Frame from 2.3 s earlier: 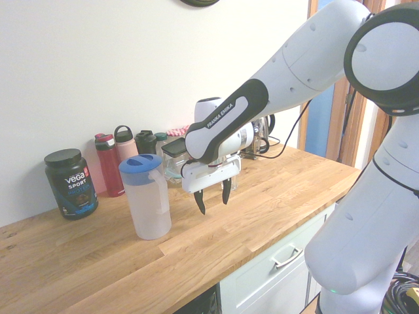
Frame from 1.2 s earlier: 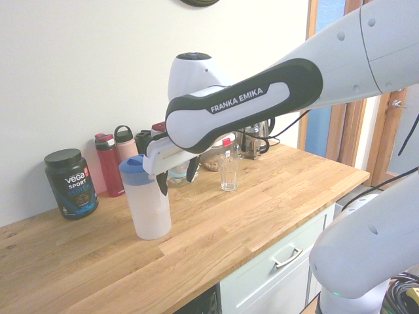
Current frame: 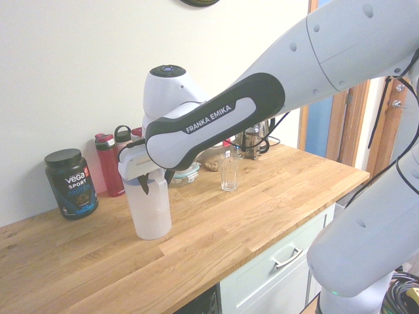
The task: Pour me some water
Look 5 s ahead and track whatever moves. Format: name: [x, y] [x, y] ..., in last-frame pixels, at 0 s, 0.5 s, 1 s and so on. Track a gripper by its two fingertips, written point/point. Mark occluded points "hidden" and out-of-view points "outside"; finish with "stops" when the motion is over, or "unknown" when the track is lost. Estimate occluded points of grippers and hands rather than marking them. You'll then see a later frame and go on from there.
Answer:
translucent pitcher with blue lid: [147, 197] [148, 197] [150, 196] [159, 193] [196, 177] [239, 165] [255, 159] [261, 159] [273, 160] [276, 160] [271, 159]
robot gripper: [147, 194]/[167, 185] [151, 194]/[165, 184] [157, 190]/[168, 180] [170, 182]/[179, 172] [211, 162]/[218, 153] [253, 149]/[259, 143] [270, 144]/[276, 138] [276, 144]/[281, 138] [286, 143]/[290, 139] [288, 142]/[289, 139] [280, 140]/[280, 138]

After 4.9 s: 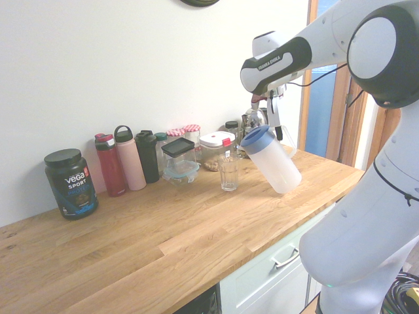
translucent pitcher with blue lid: [271, 159] [268, 156] [265, 154] [265, 149] [266, 146] [264, 144] [258, 142] [232, 153] [200, 169] [169, 184] [155, 193]
robot gripper: [280, 141]/[281, 138] [275, 138]/[276, 135] [270, 135]/[272, 133] [270, 133]/[272, 130] [272, 131]/[273, 128] [276, 123]/[277, 121] [275, 121]/[278, 118] [251, 137]/[255, 133] [219, 158]/[224, 154] [189, 179]/[194, 174] [172, 189]/[177, 183]

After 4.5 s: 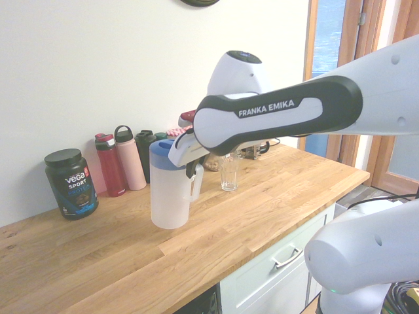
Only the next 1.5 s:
translucent pitcher with blue lid: [170, 184] [156, 193] [146, 199] [145, 200]
robot gripper: [190, 179]/[195, 173] [173, 188]/[178, 182] [162, 194]/[168, 185] [162, 194]/[171, 186]

